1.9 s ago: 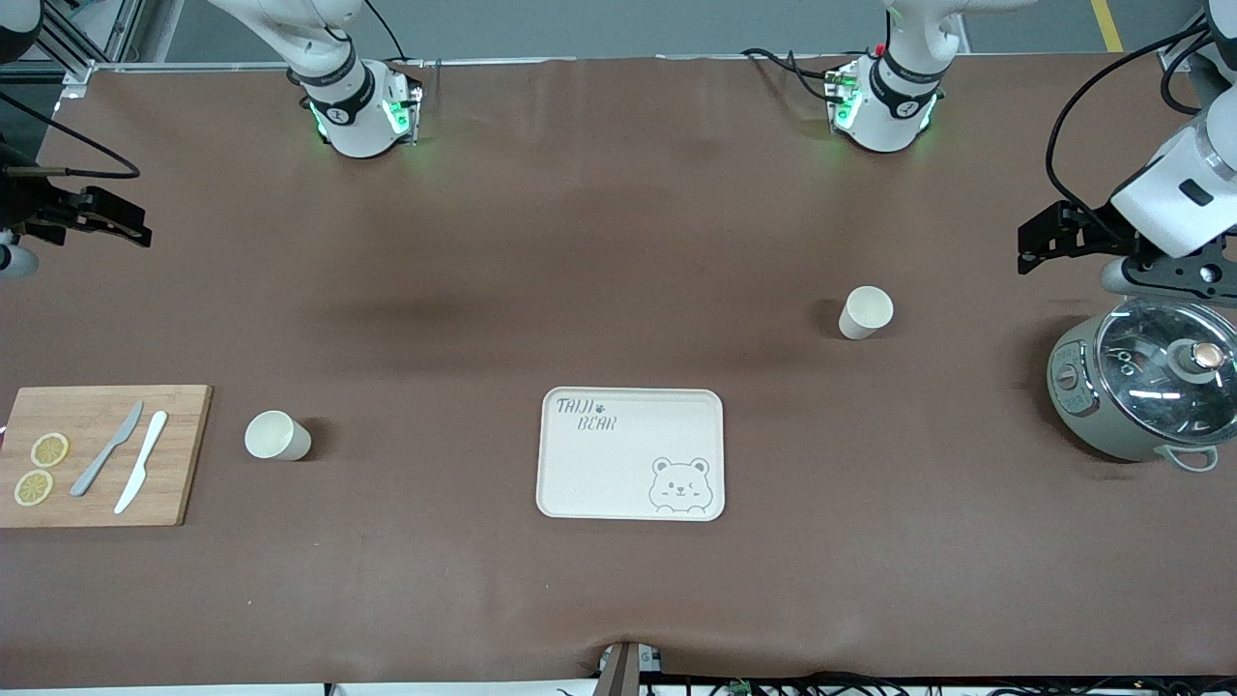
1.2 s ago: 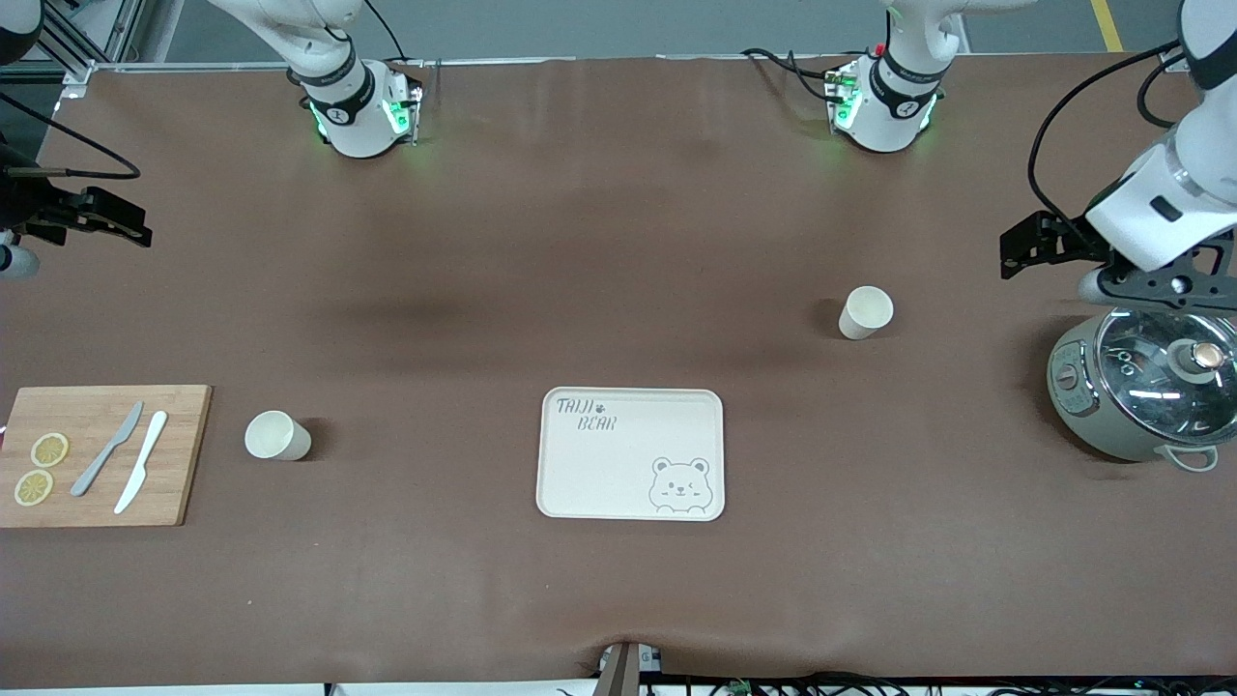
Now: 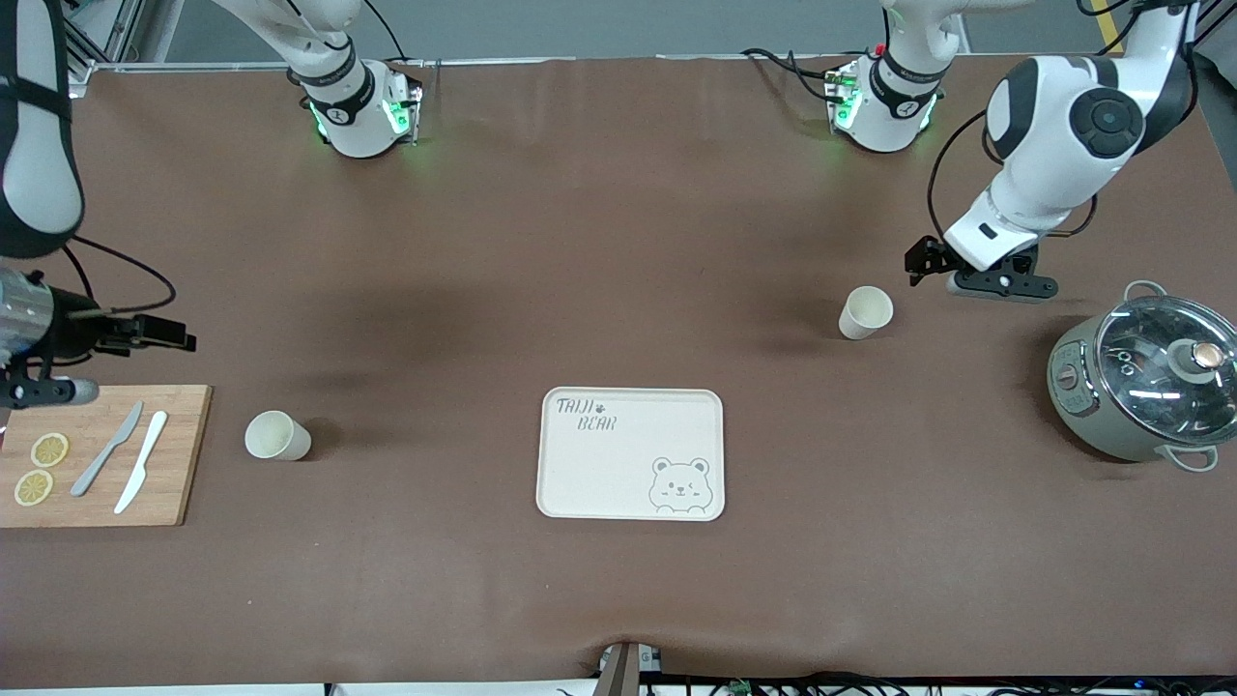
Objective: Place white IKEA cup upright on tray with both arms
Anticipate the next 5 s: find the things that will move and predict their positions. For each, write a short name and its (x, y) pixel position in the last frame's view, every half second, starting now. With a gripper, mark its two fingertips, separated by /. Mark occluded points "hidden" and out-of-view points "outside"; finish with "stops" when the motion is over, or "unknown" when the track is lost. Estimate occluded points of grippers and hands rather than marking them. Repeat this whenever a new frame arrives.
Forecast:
white cup: (866, 311) (866, 311) (866, 311) (866, 311) (866, 311) (866, 311) (867, 321) (819, 351) (770, 382) (731, 397) (694, 409)
robot's left gripper: (914, 282)/(972, 289) (884, 298)/(937, 305) (868, 312)/(919, 320) (864, 315)/(915, 322) (860, 319)/(906, 325) (873, 320)/(884, 321) (880, 333)/(882, 333) (841, 372)/(844, 372) (788, 391)/(790, 391) (718, 401)/(721, 400) (698, 415)/(700, 415)
robot's right gripper: (132, 349)/(192, 344) (158, 386)/(215, 382) (173, 406)/(228, 401) (164, 416)/(217, 417) (177, 420)/(229, 420) (209, 434)/(262, 431) (209, 442)/(262, 437) stops

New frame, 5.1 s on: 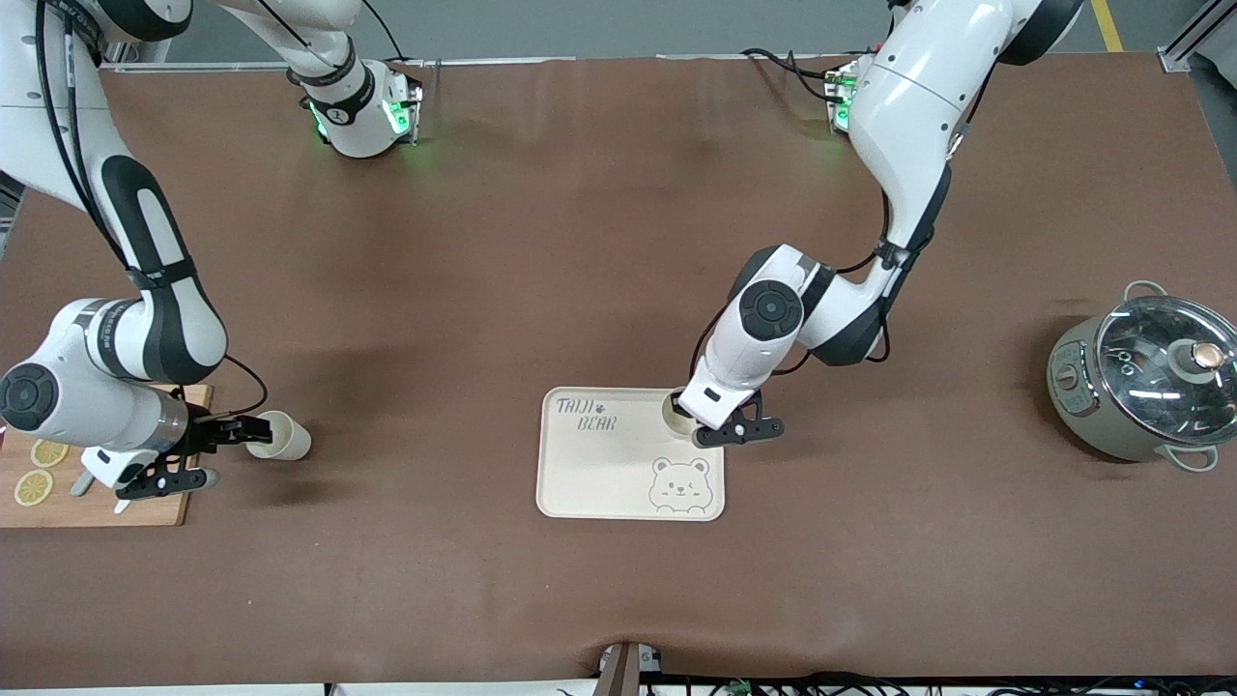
white cup: (276, 435) (276, 435) (276, 435) (276, 435) (275, 434) (272, 432) (273, 429) (305, 430) (392, 433) (479, 436) (529, 437)
robot's left gripper: (697, 418)/(700, 418) (698, 424)/(700, 424) (698, 424)/(701, 424) (699, 426)/(703, 425) (686, 431)/(725, 426) (686, 430)/(739, 422) (700, 421)/(755, 412) (758, 414)/(818, 402) (881, 419)/(947, 414) (951, 397)/(1022, 393) (990, 347)/(1068, 350)
robot's right gripper: (216, 447)/(268, 438) (225, 447)/(276, 438) (226, 446)/(276, 436) (225, 447)/(276, 436) (239, 445)/(270, 439) (253, 443)/(259, 442) (251, 436)/(253, 435) (282, 430)/(284, 430) (382, 420)/(384, 420) (465, 424)/(467, 425) (531, 434)/(533, 435)

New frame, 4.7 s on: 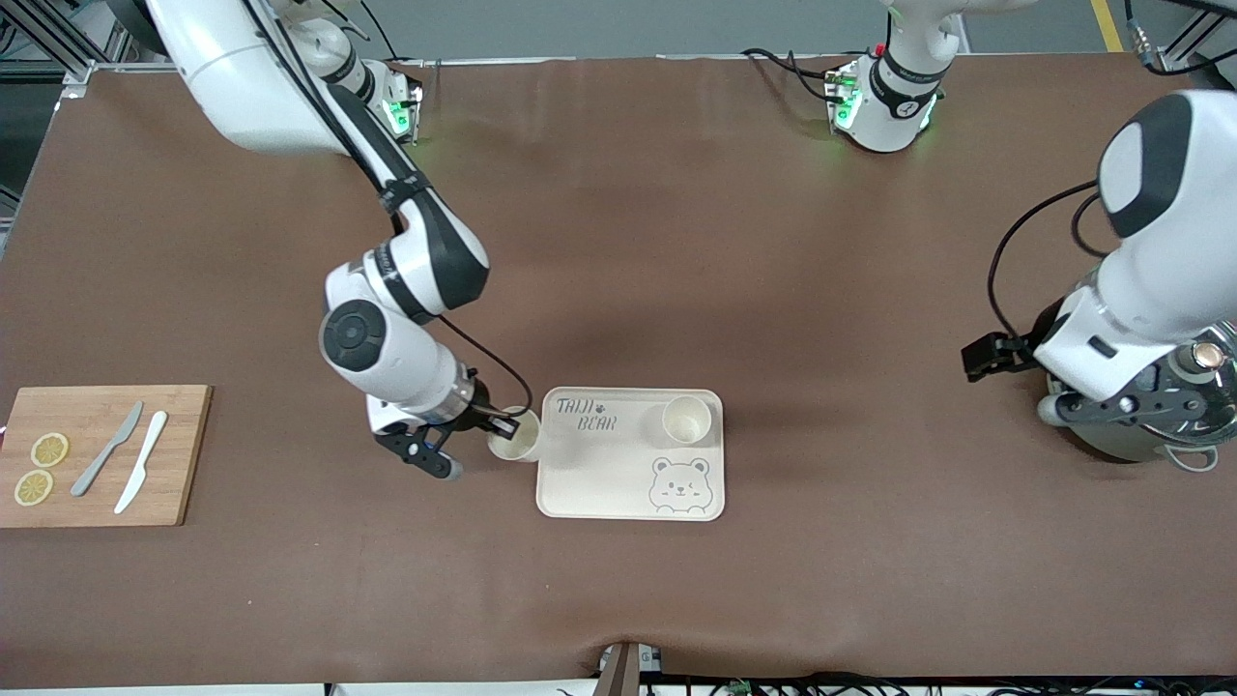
white cup: (514, 437) (538, 437) (562, 437) (573, 437) stops
robot's left gripper: (971, 376)/(1046, 375) (989, 325)/(1066, 332) (1016, 277)/(1094, 285) (1022, 265)/(1102, 273) (1037, 280)/(1118, 290) (1035, 273)/(1116, 286) (1030, 254)/(1108, 270) (1029, 256)/(1109, 267) (1004, 254)/(1084, 265) stops
robot's right gripper: (501, 429)/(503, 430) (538, 439)/(540, 440) (555, 434)/(556, 435) (561, 431)/(562, 432) (564, 432)/(567, 433) (543, 428)/(578, 443) (486, 400)/(539, 420) (289, 311)/(361, 321) (104, 285)/(181, 288) (78, 274)/(155, 282) (82, 281)/(159, 287)

